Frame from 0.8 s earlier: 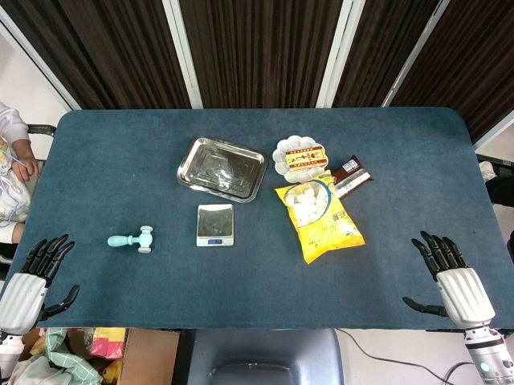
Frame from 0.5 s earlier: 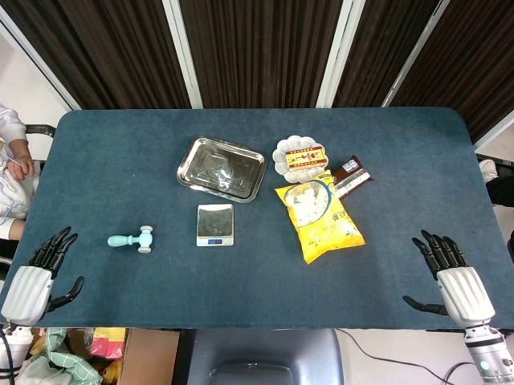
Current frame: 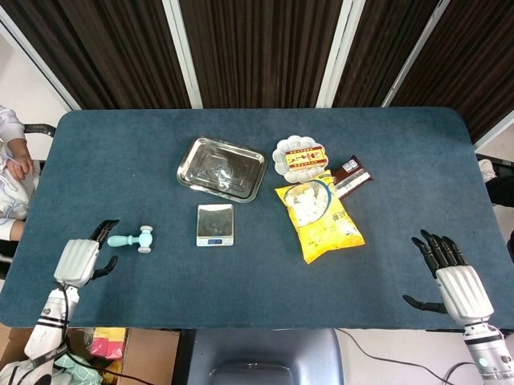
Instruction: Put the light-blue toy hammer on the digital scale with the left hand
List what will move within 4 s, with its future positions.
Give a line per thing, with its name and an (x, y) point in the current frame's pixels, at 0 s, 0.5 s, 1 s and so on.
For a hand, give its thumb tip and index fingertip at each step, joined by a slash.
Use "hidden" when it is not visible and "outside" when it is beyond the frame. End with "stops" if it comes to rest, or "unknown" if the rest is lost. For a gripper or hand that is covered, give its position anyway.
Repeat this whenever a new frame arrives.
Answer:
light-blue toy hammer: (133, 240) (133, 240) (131, 242) (142, 224) (170, 211) (202, 212) (208, 218) (210, 222) (210, 223)
left robot hand: (116, 257)/(118, 221) (126, 255)/(130, 229) (124, 248)/(126, 236) (137, 230)/(138, 218) (164, 217)/(166, 205) (196, 217)/(198, 204) (202, 223)/(204, 210) (211, 230)/(210, 206) (200, 227)/(201, 194)
right robot hand: (404, 297)/(412, 237) (407, 296)/(417, 237) (408, 296)/(418, 237) (406, 296)/(416, 238) (407, 296)/(417, 237) (410, 294)/(421, 235) (414, 292)/(427, 233) stops

